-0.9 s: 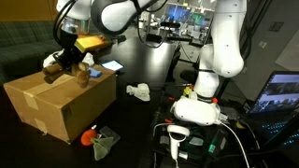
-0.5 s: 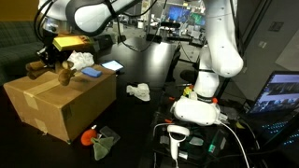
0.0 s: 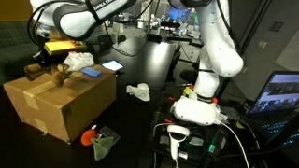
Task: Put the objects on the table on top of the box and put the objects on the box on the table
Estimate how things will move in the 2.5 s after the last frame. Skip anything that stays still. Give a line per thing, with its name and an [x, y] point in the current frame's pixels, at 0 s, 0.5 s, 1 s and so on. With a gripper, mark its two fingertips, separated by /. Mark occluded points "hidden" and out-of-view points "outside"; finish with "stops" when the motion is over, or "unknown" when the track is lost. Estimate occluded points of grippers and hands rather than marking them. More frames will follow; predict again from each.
brown teddy bear: [50, 73] [52, 73] [65, 82] [69, 84] stops
gripper: [54, 70]/[51, 71] [59, 70]/[50, 72] [64, 68]/[44, 72] [78, 73]/[60, 80] [100, 82]/[85, 91] [137, 100]/[127, 109]

